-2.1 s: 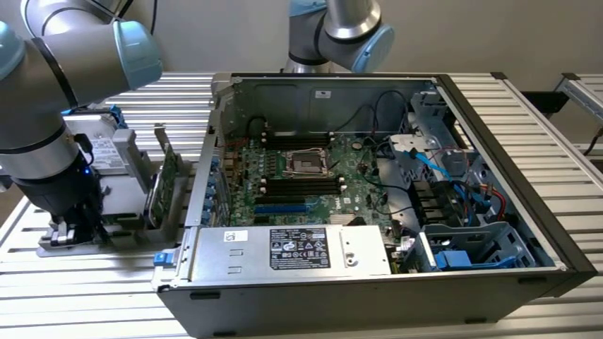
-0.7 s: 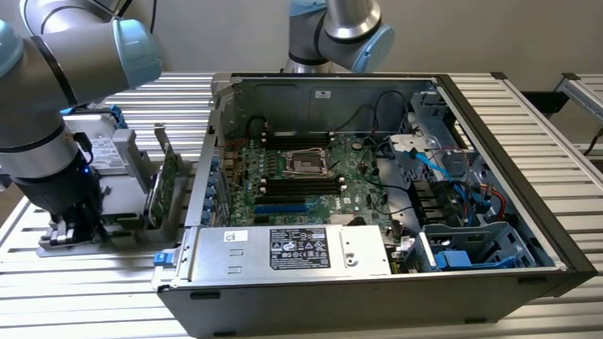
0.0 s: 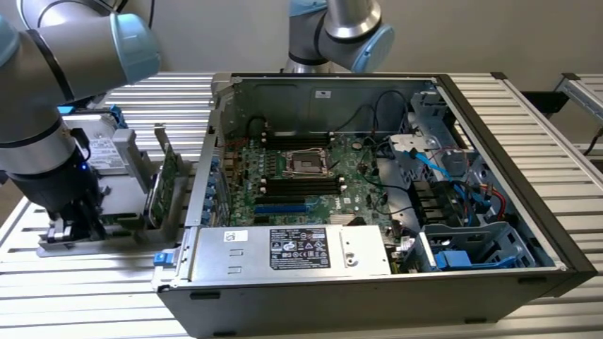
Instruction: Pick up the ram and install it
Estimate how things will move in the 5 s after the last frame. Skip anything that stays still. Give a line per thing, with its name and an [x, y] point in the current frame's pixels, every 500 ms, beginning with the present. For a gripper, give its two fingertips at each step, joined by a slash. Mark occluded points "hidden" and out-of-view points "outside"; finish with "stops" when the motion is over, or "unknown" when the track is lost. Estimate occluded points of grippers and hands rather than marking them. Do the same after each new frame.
green RAM stick: [88, 239] [85, 237] [83, 234] [80, 231] [75, 225] [73, 219] [74, 213] [74, 206] [77, 200] [83, 193] [92, 187]
gripper: [96, 235]/[96, 237] [95, 233]/[94, 235] [93, 231]/[93, 233] [90, 228]/[90, 230] [87, 223]/[86, 225] [85, 217]/[84, 219] [85, 211]/[85, 213] [87, 205]/[86, 207] [91, 199]/[90, 201] [97, 192]/[96, 194] [106, 186]/[105, 188]

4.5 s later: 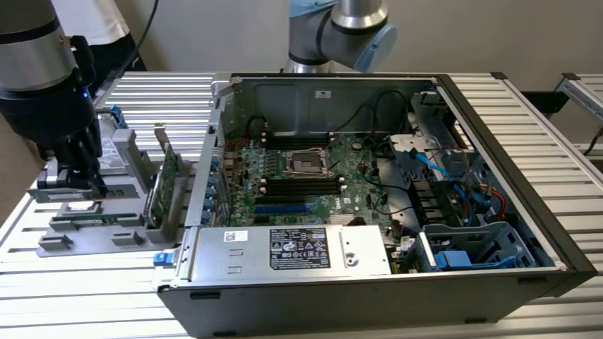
green RAM stick: [83, 193] [92, 187] [101, 180] [110, 172] [116, 166] [125, 160] [137, 154] [156, 151] [175, 149] [194, 147] [213, 144]
gripper: [97, 192]/[96, 194] [106, 186]/[105, 188] [117, 179]/[117, 181] [123, 172]/[123, 174] [130, 165]/[129, 167] [139, 158]/[139, 160] [153, 152]/[153, 154] [170, 149]/[170, 151] [189, 148]/[189, 150] [208, 147]/[208, 148] [227, 144]/[227, 146]

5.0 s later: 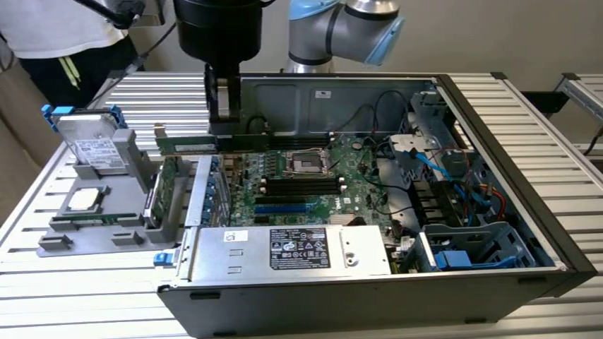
green RAM stick: [213, 144] [231, 142] [250, 139] [262, 139] [274, 138] [285, 138] [291, 141] [296, 143] [302, 146] [308, 149] [308, 150]
gripper: [227, 144]/[227, 146] [246, 142]/[246, 144] [263, 139]/[263, 141] [277, 136]/[277, 138] [288, 136]/[289, 138] [297, 138]/[297, 139] [304, 140]/[305, 141] [311, 142]/[312, 144] [317, 145]/[318, 147] stops

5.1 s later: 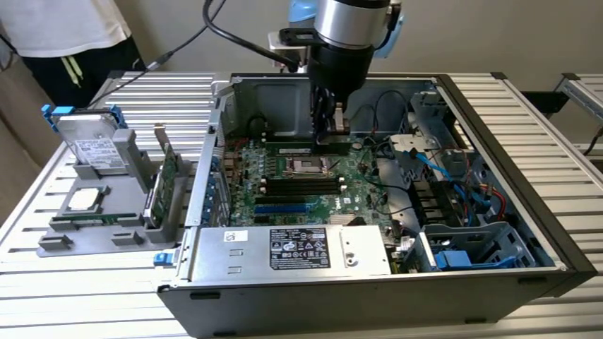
green RAM stick: [308, 150] [308, 150] [307, 151] [307, 154] [307, 157] [306, 159] [306, 163] [305, 166] [305, 170] stops
gripper: [317, 149]/[317, 150] [316, 149]/[317, 150] [317, 151]/[317, 152] [316, 153]/[317, 155] [316, 156]/[316, 158] [314, 159]/[314, 161] [313, 162]/[313, 164] [312, 165]/[312, 167] [311, 168]/[312, 170] [311, 172]/[312, 174] [312, 174]/[312, 175]

